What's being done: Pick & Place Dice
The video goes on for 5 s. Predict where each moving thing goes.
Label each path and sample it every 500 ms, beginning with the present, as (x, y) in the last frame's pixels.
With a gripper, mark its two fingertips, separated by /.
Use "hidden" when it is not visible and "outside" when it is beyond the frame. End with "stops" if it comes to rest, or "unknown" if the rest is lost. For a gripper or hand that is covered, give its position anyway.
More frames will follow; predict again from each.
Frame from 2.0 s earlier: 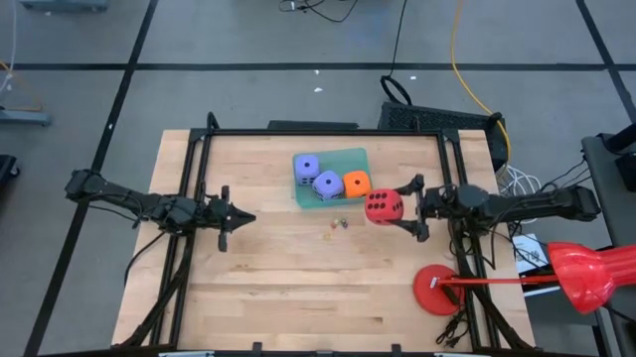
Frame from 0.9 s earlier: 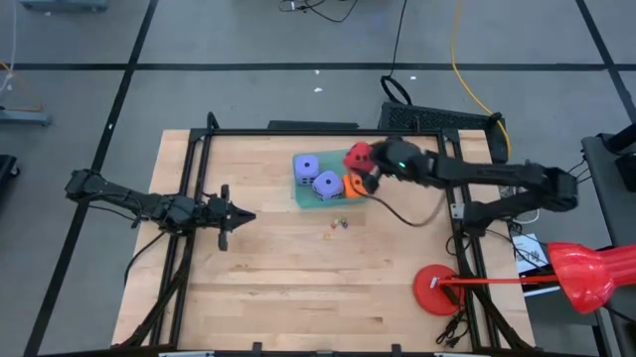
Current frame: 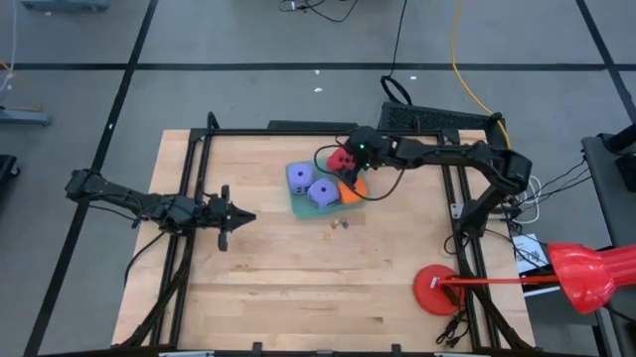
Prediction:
robot's left gripper: (256, 216)/(256, 219) (256, 212)/(256, 214) (270, 188)/(270, 188) (314, 177)/(314, 177) (340, 174)/(340, 175) (338, 175)/(338, 175) (337, 173)/(337, 173) (323, 165)/(323, 165) (280, 167)/(280, 167) (253, 189)/(253, 189) (252, 181)/(252, 181)
robot's right gripper: (335, 169)/(348, 152) (338, 168)/(351, 150) (337, 175)/(346, 153) (337, 177)/(345, 155) (337, 182)/(342, 159) (334, 186)/(337, 162) (329, 189)/(332, 165) (330, 185)/(333, 161) (330, 180)/(335, 157) (369, 181)/(369, 158) (382, 177)/(383, 163)

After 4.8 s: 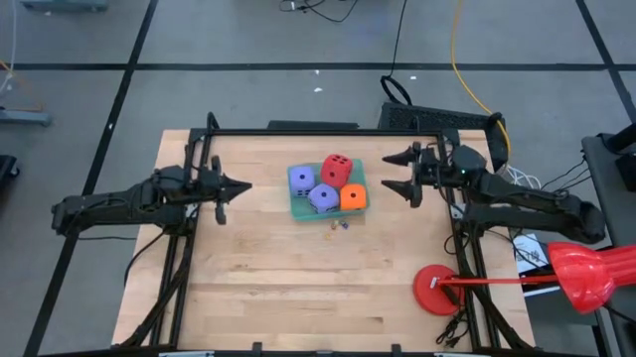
robot's left gripper: (252, 185)/(252, 186) (251, 174)/(251, 175) (248, 166)/(248, 167) (250, 173)/(250, 173) (254, 173)/(254, 175) (265, 174)/(265, 175) (267, 178)/(267, 179) (289, 197)/(289, 197) (306, 229)/(306, 229) (311, 225)/(311, 226) (315, 222)/(315, 222)
robot's right gripper: (383, 180)/(383, 159) (382, 172)/(382, 170) (387, 185)/(387, 184) (394, 193)/(394, 193) (393, 203)/(393, 203) (396, 202)/(396, 202) stops

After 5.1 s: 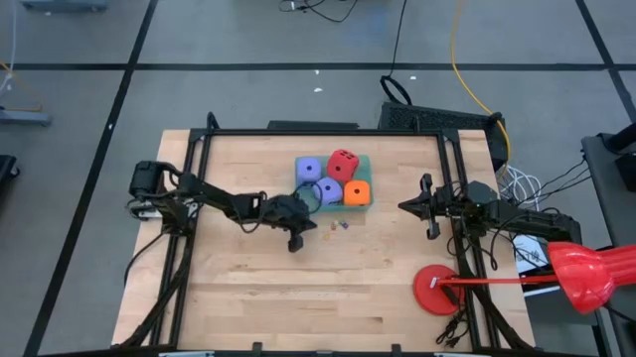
tiny blue die: (345, 225) (345, 225) (345, 225) (345, 225) (348, 223) (354, 218) stops
robot's left gripper: (317, 227)/(317, 227) (324, 227)/(325, 232) (325, 232)/(327, 241) (326, 232)/(328, 240) (329, 238)/(329, 240) (329, 239)/(329, 242) (332, 227)/(333, 230) (330, 229)/(331, 234) (285, 204)/(285, 204) (276, 193)/(276, 193) (276, 194)/(276, 194)
robot's right gripper: (398, 207)/(398, 206) (398, 207)/(398, 206) (397, 207)/(397, 207) (397, 207)/(397, 207) (397, 207)/(397, 207) (397, 207)/(397, 207) (397, 207)/(397, 207) (397, 208)/(397, 207) (391, 208)/(391, 208) (371, 224)/(371, 222) (357, 238)/(357, 227)

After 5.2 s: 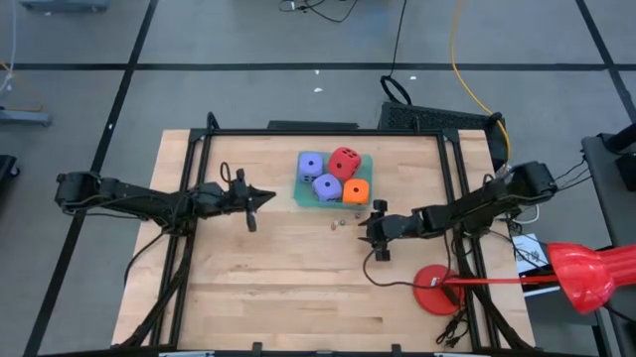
robot's left gripper: (276, 194)/(277, 195) (276, 194)/(277, 194) (276, 194)/(276, 195) (276, 193)/(277, 195) (276, 193)/(277, 195) (276, 193)/(277, 195) (276, 192)/(277, 194) (276, 191)/(277, 193) (276, 191)/(277, 193) (276, 189)/(276, 191) (296, 173)/(296, 173)
robot's right gripper: (357, 238)/(357, 226) (354, 235)/(354, 224) (353, 237)/(353, 226) (353, 236)/(353, 228) (353, 232)/(353, 229) (353, 195)/(354, 193) (358, 176)/(359, 174) (354, 176)/(360, 167) (354, 172)/(359, 163) (353, 178)/(356, 169) (349, 181)/(353, 163)

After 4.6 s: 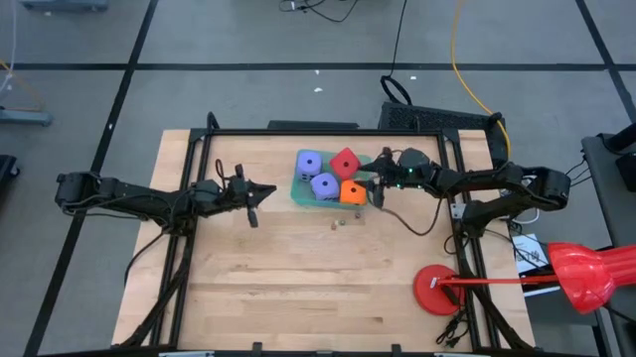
robot's left gripper: (277, 187)/(277, 189) (304, 170)/(304, 171) (336, 178)/(336, 179) (355, 178)/(355, 178) (351, 175)/(351, 175) (343, 166)/(343, 166) (312, 186)/(312, 186) (310, 201)/(310, 201) (323, 223)/(323, 224) (332, 225)/(333, 235) (331, 223)/(332, 235)
robot's right gripper: (353, 180)/(356, 168) (348, 179)/(352, 161) (347, 177)/(351, 159) (347, 176)/(352, 158) (348, 178)/(353, 160) (354, 174)/(360, 156) (374, 189)/(374, 180) (383, 189)/(383, 189) (385, 189)/(385, 188) (387, 194)/(387, 194) (387, 195)/(387, 195)

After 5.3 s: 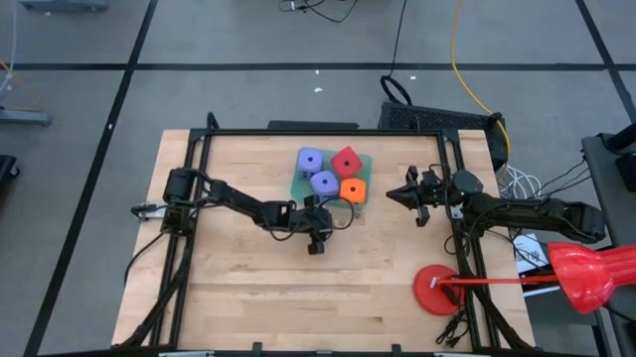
tiny red die: (333, 226) hidden hidden hidden hidden (355, 229) stops
robot's left gripper: (331, 220)/(332, 232) (334, 221)/(334, 233) (333, 222)/(334, 234) (334, 222)/(335, 230) (335, 227)/(335, 228) (333, 226)/(333, 227) (293, 182)/(293, 183) (278, 177)/(278, 178) (288, 176)/(288, 176) stops
robot's right gripper: (387, 195)/(387, 195) (387, 195)/(387, 195) (387, 195)/(387, 195) (387, 195)/(387, 195) (387, 195)/(387, 195) (385, 201)/(385, 201) (378, 204)/(378, 204) (369, 218)/(369, 218) (358, 214)/(358, 214) (360, 198)/(360, 198) (357, 209)/(358, 207)

